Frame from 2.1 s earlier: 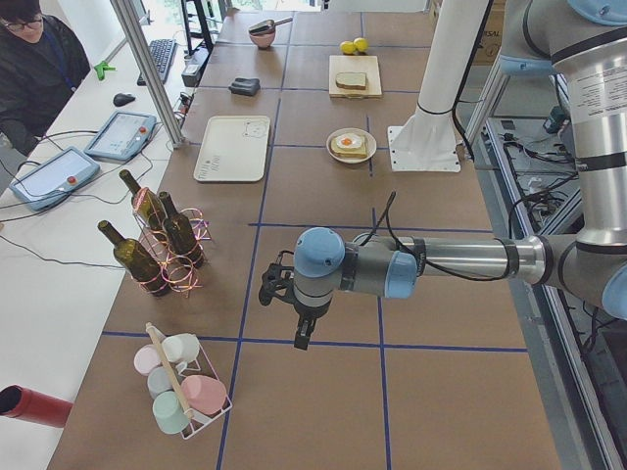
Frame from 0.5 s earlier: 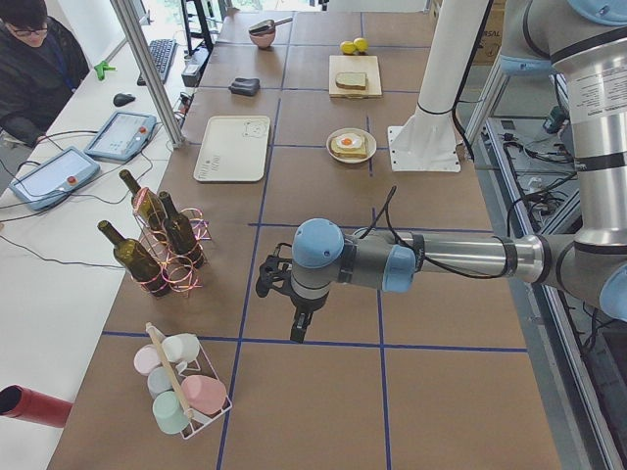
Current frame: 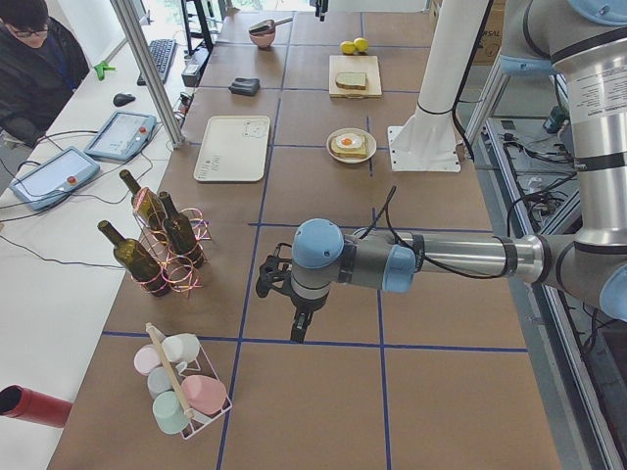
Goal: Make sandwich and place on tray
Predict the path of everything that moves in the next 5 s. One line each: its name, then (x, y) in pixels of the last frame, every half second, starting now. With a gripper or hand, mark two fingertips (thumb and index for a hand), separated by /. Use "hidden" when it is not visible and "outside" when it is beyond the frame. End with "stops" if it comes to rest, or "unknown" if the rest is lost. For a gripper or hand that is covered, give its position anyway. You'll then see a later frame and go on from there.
robot's right gripper: (323, 26)/(319, 21) (330, 42)/(326, 39) (342, 58)/(340, 55) (348, 68)/(348, 64) (355, 74)/(355, 69) (360, 75)/(359, 71) (361, 77)/(360, 73) (361, 77)/(360, 74) (361, 76)/(361, 75) (360, 76)/(360, 75) (357, 73)/(357, 73)

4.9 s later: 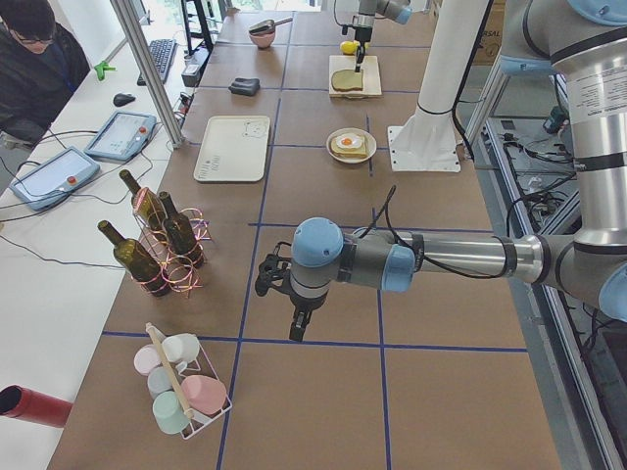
plain bread slice: (347, 79) (342, 90) (337, 101) (343, 116) (348, 131) (350, 138) stops
robot's right gripper: (357, 73)/(357, 73) (352, 79)/(352, 78) (347, 96)/(347, 96) (356, 119)/(356, 118) (360, 130)/(360, 130) (360, 131)/(360, 130) (359, 129)/(356, 125) (333, 108)/(329, 101) (312, 71)/(305, 63) (311, 32)/(304, 24) (323, 7)/outside

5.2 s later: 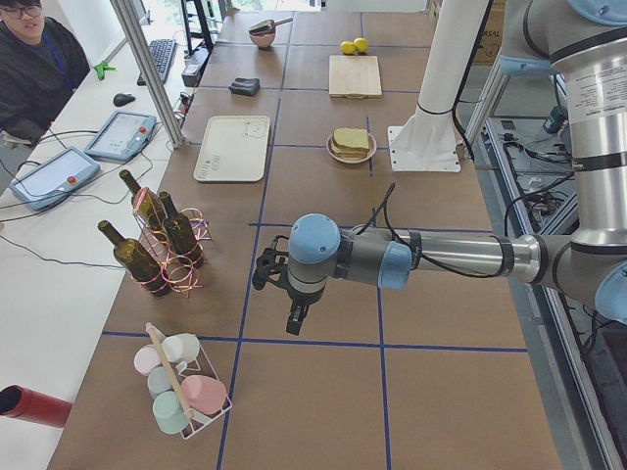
robot's left gripper: (295, 326)/(306, 293) (265, 304)/(282, 272) (254, 279)/(273, 249) (269, 238)/(285, 212) (296, 209)/(304, 184) (312, 184)/(316, 160) (325, 171)/(325, 149) (334, 170)/(334, 151) (346, 170)/(347, 155) (352, 169)/(352, 158) (353, 165)/(353, 161)

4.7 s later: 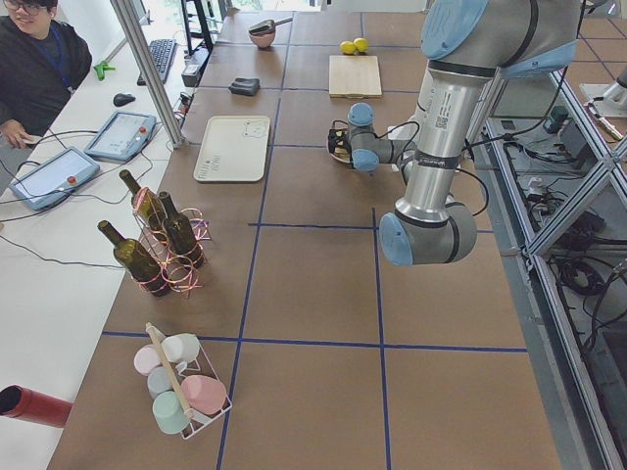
plain bread slice: (351, 139) (351, 139) (351, 138) (346, 132) (328, 123) (297, 113) (266, 103) (253, 115) (242, 129) (236, 137) (236, 139)
round white plate: (351, 146) (351, 145) (351, 145) (346, 139) (328, 130) (296, 120) (265, 110) (252, 122) (240, 135) (234, 144) (234, 147)
bread slice with fried egg: (349, 145) (349, 144) (349, 144) (344, 138) (340, 133) hidden hidden hidden hidden (233, 144) (233, 146)
robot's left gripper: (352, 168)/(353, 159) (353, 164)/(353, 162) (353, 163)/(353, 162) (351, 158)/(351, 157) (333, 149)/(333, 148) (302, 138)/(302, 137) (266, 131)/(266, 130) (246, 140)/(246, 139) (238, 154)/(238, 153) (232, 159)/(232, 157) (229, 160)/(230, 144)

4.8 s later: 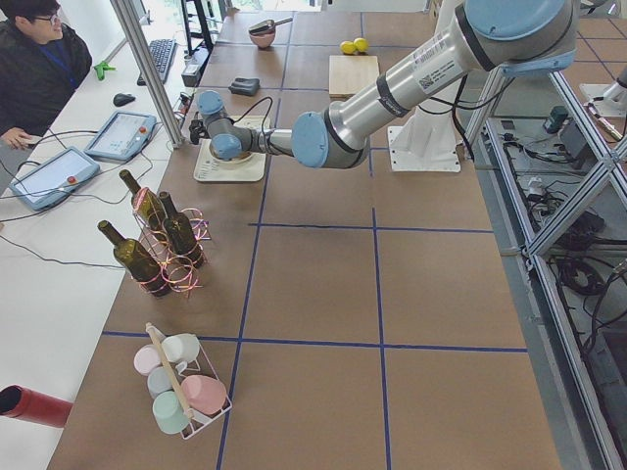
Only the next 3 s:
person's hand: (32, 138)/(27, 147) (35, 138)/(30, 147) (37, 138)/(32, 146) (44, 132)/(40, 139) (65, 107)/(64, 114) (85, 82)/(89, 89) (101, 64)/(108, 70)
robot's left gripper: (230, 160)/(231, 150) (228, 152)/(229, 132) (238, 144)/(242, 123) (248, 152)/(255, 130) (245, 189)/(259, 167) (262, 265)/(278, 240) (303, 328)/(316, 298)

